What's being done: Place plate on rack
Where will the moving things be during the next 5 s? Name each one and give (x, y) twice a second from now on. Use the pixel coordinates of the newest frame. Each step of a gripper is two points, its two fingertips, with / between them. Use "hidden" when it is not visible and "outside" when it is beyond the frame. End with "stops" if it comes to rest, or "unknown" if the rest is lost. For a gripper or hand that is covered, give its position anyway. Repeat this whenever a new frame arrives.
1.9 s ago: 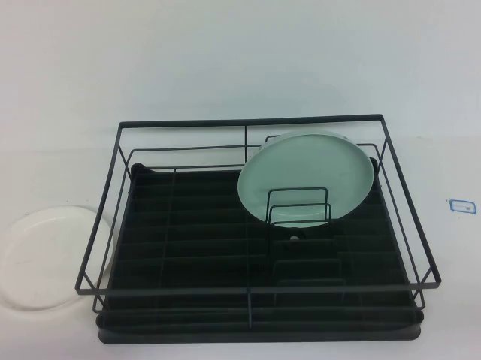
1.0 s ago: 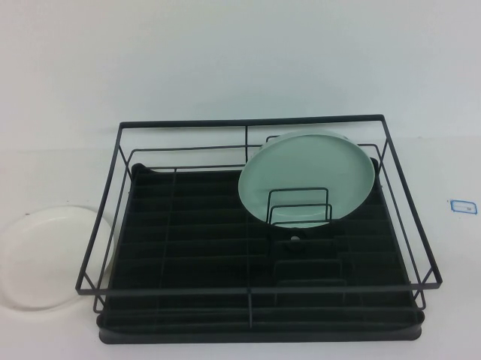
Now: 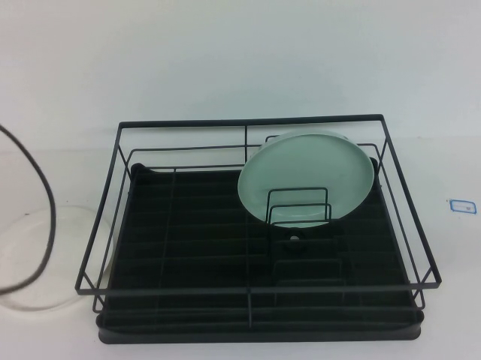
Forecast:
white plate: (54, 258) (54, 258) (54, 258) (48, 245) (18, 180) (0, 94) (203, 47) (343, 89) (367, 85) (391, 81) (379, 93)
left gripper: outside outside outside (3, 264)/(0, 272) outside outside (118, 20)/(111, 27) (250, 49)/(240, 54) (288, 43)/(279, 49) (327, 37)/(318, 45) outside
right gripper: outside outside outside outside outside outside outside outside outside (476, 74)/(479, 66) (446, 83)/(449, 75)

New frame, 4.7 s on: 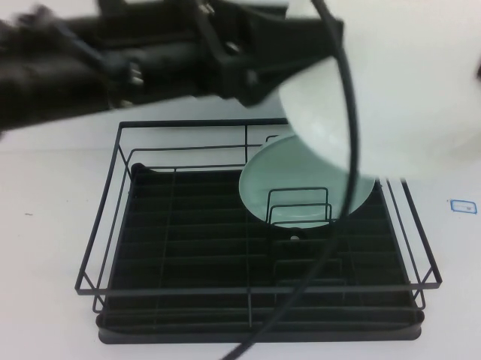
white plate: (401, 79) (365, 103) (329, 126) (301, 148) (303, 167) (306, 186) (303, 193) stops
right gripper: (476, 74)/(479, 66) (426, 90)/(429, 82) (376, 106)/(379, 98) (334, 122)/(337, 114) (326, 140)/(329, 132) (318, 159)/(321, 152) (313, 172)/(320, 151) (319, 169)/(330, 140) (367, 114)/(378, 90) outside outside

